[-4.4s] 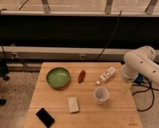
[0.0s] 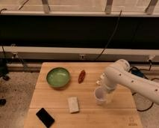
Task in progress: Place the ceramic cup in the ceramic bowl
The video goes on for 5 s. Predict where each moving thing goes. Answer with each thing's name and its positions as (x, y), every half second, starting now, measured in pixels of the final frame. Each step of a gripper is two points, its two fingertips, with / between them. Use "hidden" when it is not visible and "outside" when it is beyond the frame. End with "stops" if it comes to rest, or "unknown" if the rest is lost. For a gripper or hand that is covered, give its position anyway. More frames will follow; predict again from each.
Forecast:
white ceramic cup: (101, 95) (101, 95) (101, 95) (101, 95) (101, 95) (101, 95) (101, 93) (101, 92) (101, 90) (100, 88) (100, 87)
robot's right gripper: (107, 103)/(99, 85) (110, 100)/(101, 82) (110, 97)/(102, 80) (103, 96)/(94, 79) (101, 97)/(93, 81) (99, 97)/(91, 84) (98, 93)/(95, 89) (98, 91)/(98, 90) (98, 89)/(97, 88) (97, 86)/(96, 85) (96, 84)/(95, 83)

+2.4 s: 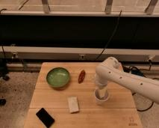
white ceramic cup: (101, 95) (101, 94) (101, 92) (101, 90) (100, 89) (100, 87) (100, 85) (98, 84) (95, 83) (91, 82) (88, 81)
robot's right gripper: (100, 97)/(91, 83) (98, 94)/(95, 88) (99, 91)/(98, 90) (98, 89)/(98, 88) (97, 86)/(97, 85) (96, 84)/(95, 83) (95, 82)/(94, 81) (93, 80)/(92, 79) (90, 79)/(89, 78) (87, 78)/(86, 77) (82, 77)/(81, 76)

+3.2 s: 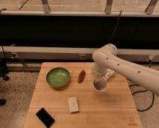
white ceramic cup: (100, 85) (97, 84) (93, 83) (90, 82) (87, 81) (84, 80) (80, 79) (77, 78) (74, 77) (71, 76) (68, 75)
robot's right gripper: (94, 81)/(93, 80) (91, 80)/(91, 79) (88, 78)/(88, 78) (85, 78)/(84, 77) (80, 76)/(80, 76) (76, 75)/(76, 75) (72, 74)/(71, 74) (68, 74)/(68, 73) (66, 74)/(66, 73) (65, 73)/(64, 72) (63, 73)/(62, 73)

